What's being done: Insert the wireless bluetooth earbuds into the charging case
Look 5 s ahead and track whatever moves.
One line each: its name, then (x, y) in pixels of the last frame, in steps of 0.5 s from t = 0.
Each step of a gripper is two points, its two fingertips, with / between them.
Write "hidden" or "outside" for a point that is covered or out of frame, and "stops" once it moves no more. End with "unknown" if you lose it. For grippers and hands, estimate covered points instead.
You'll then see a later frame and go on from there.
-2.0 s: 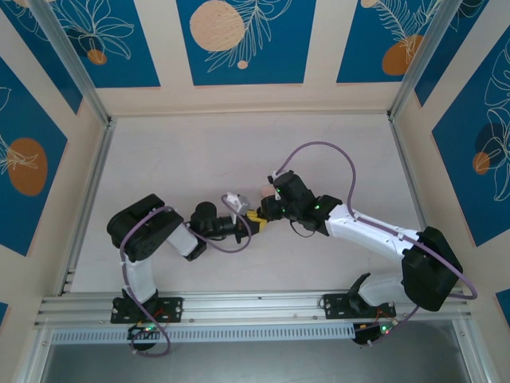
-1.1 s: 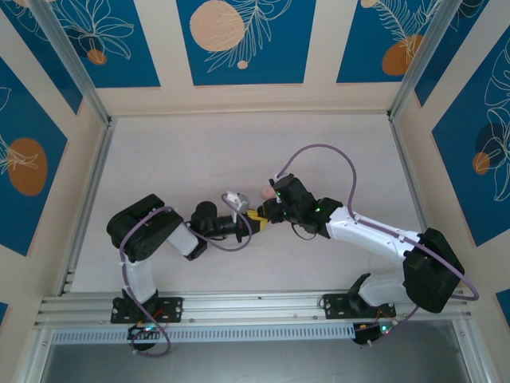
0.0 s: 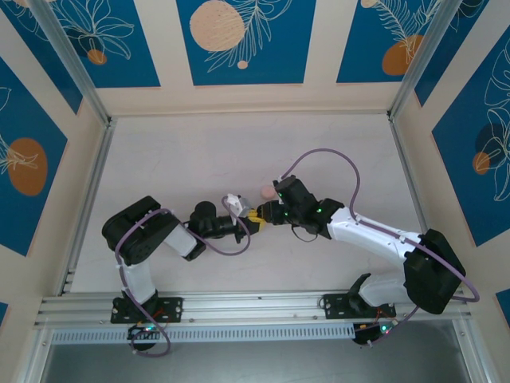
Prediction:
robot's left gripper: (265, 216)/(266, 219) (265, 215)/(267, 218) (266, 213)/(267, 217) (257, 217)/(259, 220) stops
robot's right gripper: (266, 211)/(274, 210) (267, 202)/(276, 202) (283, 202)/(291, 203) (284, 202)/(293, 203) (271, 202)/(280, 202) (268, 210)/(276, 210) (270, 221)/(279, 220) (273, 212)/(281, 211) (272, 216)/(281, 215) stops

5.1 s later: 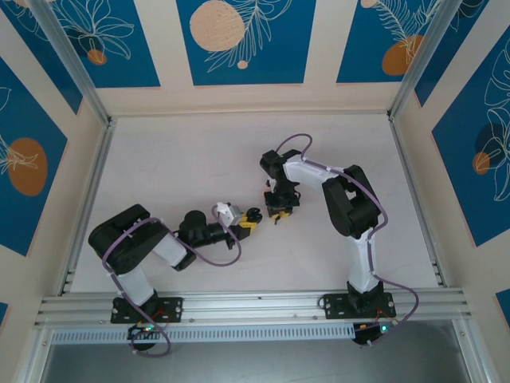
black charging case: (254, 215) (257, 217) (261, 215) (261, 214) stops
black earbud: (277, 219) (282, 217) (273, 210) hidden hidden hidden hidden (267, 215) stops
robot's left gripper: (254, 220)/(256, 223) (256, 221)/(258, 224) (261, 219)/(262, 222) (262, 218)/(264, 221) stops
robot's right gripper: (275, 217)/(280, 217) (281, 214)/(286, 213) (273, 205)/(278, 205) (265, 206)/(270, 205) (263, 209)/(269, 207) (262, 209)/(268, 208) (263, 205)/(271, 204) (279, 195)/(285, 196) (275, 205)/(280, 208) (270, 209)/(275, 212) (267, 211)/(272, 213)

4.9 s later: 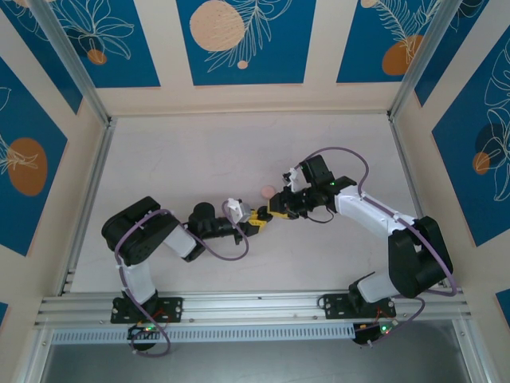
black charging case: (265, 214) (265, 214) (265, 214) (265, 214) (266, 215) (268, 215) (268, 215) (268, 218) (268, 219) (275, 213) (284, 206)
robot's right gripper: (267, 211)/(272, 213) (267, 212)/(272, 215) (270, 212)/(275, 214) (274, 208)/(280, 210) (284, 210)/(293, 202) (281, 227)/(285, 204) (274, 234)/(274, 213) (273, 230)/(272, 212) (276, 221)/(276, 207) (272, 221)/(271, 215) (282, 208)/(282, 204)

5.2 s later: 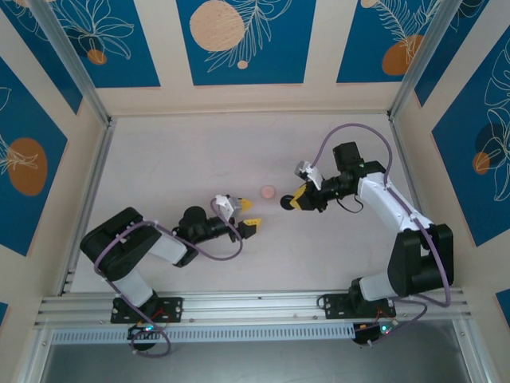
black charging case: (288, 203) (303, 212) (309, 218) (311, 218) stops
robot's left gripper: (253, 205)/(261, 219) (244, 205)/(255, 216) (241, 206)/(253, 215) (242, 200)/(255, 210) (248, 197)/(260, 206) (256, 186)/(269, 193) (264, 185)/(276, 191) (262, 192)/(275, 198) (261, 193)/(274, 199) (262, 193)/(271, 198) (259, 200)/(266, 207)
robot's right gripper: (292, 202)/(293, 200) (308, 210)/(309, 209) (312, 216)/(314, 216) (314, 217)/(318, 216) (313, 211)/(322, 210) (320, 188)/(332, 186) (324, 192)/(337, 196) (325, 195)/(338, 199) (324, 198)/(337, 202) (324, 200)/(336, 204) (316, 200)/(324, 207)

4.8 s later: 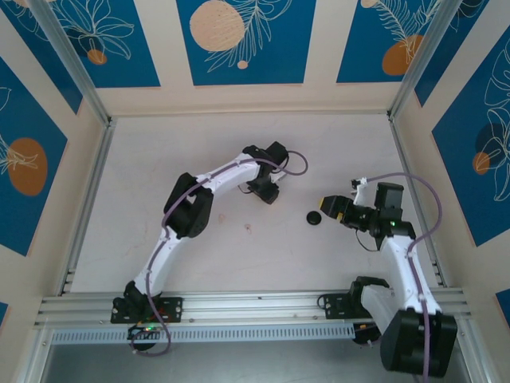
pink charging case: hidden (269, 209) (272, 210) (276, 208) (278, 207) (281, 202) (285, 194) (282, 203) (277, 205) (275, 204) (269, 209)
robot's left gripper: (262, 194)/(269, 200) (262, 210)/(266, 217) (271, 211)/(273, 219) (273, 206)/(275, 215) (274, 204)/(276, 214) (273, 194)/(278, 211) (270, 191)/(273, 207) (269, 198)/(269, 211) (272, 199)/(270, 213) (272, 204)/(271, 210) (266, 210)/(265, 213)
robot's right gripper: (319, 203)/(329, 208) (310, 194)/(315, 203) (290, 200)/(295, 206) (281, 202)/(285, 208) (277, 205)/(279, 209) (282, 202)/(284, 204) (288, 195)/(290, 194) (286, 207)/(286, 202) (282, 209)/(281, 204) (279, 210)/(278, 206) (281, 212)/(281, 196)

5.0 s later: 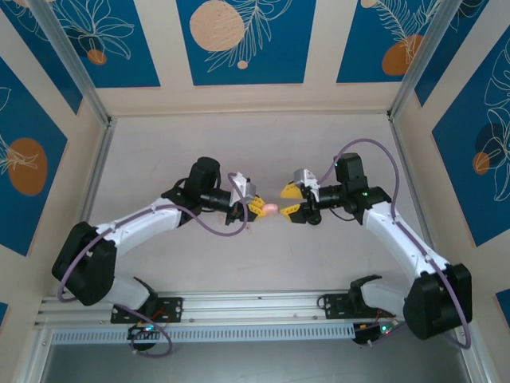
pink charging case: (269, 209) (257, 215) (254, 217) (260, 213) (267, 210) (269, 206) (261, 208) (255, 213) (254, 212) (257, 209) (266, 207)
robot's left gripper: (266, 210)/(266, 213) (253, 215)/(252, 219) (251, 217)/(251, 221) (252, 213)/(252, 222) (261, 205)/(261, 223) (269, 203)/(269, 213) (261, 208)/(261, 213) (253, 212)/(253, 217) (254, 212)/(253, 217) (256, 204)/(256, 218) (263, 202)/(264, 218)
robot's right gripper: (280, 212)/(281, 196) (270, 219)/(271, 202) (260, 222)/(259, 208) (259, 219)/(258, 214) (273, 211)/(272, 206) (273, 210)/(273, 205) (272, 218)/(271, 204) (261, 219)/(260, 206) (259, 216)/(258, 208) (260, 213)/(259, 207) (275, 207)/(275, 202)

